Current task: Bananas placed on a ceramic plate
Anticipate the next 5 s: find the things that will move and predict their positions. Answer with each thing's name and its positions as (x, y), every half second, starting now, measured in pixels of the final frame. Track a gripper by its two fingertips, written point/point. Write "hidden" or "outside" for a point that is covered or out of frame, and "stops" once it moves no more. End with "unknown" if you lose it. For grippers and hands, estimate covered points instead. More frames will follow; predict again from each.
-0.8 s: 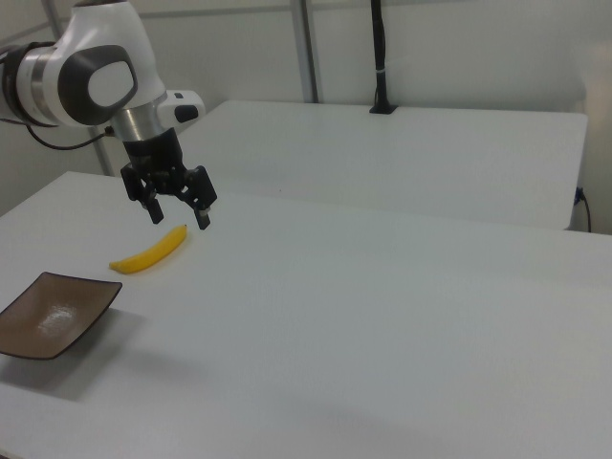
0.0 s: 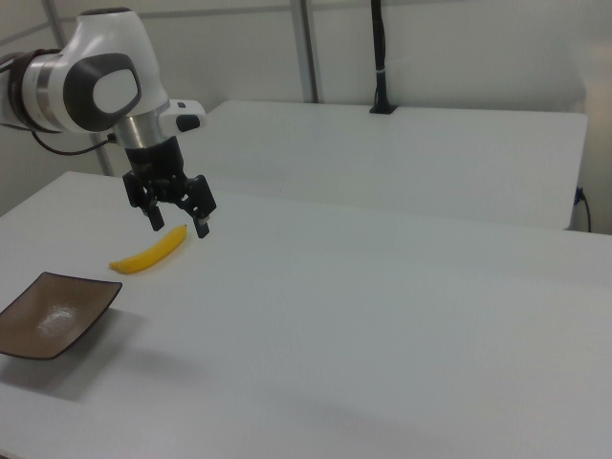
yellow banana: (153, 254) (153, 254) (153, 254) (153, 254) (153, 254) (153, 254) (148, 252) (140, 237) (131, 222) (109, 236) (74, 279)
gripper: (204, 234)/(163, 228) (204, 237)/(163, 231) (192, 244)/(154, 235) (187, 233)/(157, 215) (167, 235)/(141, 214) (161, 249)/(136, 227) (163, 256)/(145, 242) (165, 248)/(156, 241) (161, 217)/(152, 210) (125, 231)/(115, 226) (68, 272)/(55, 268)

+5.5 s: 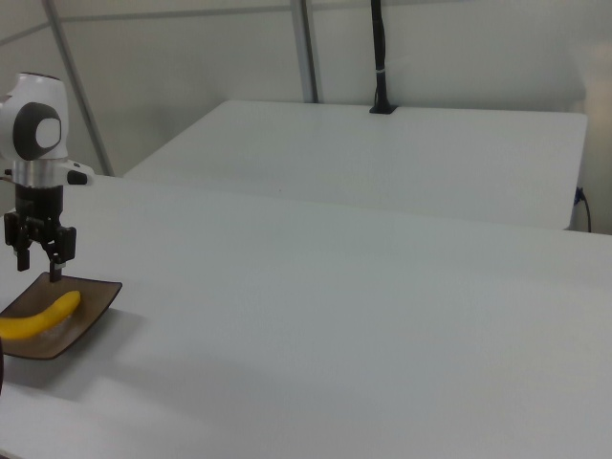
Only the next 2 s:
gripper: (55, 280)/(26, 270) (95, 264)/(59, 262) (151, 228)/(117, 224) (186, 216)/(151, 212) (204, 222)/(168, 212)

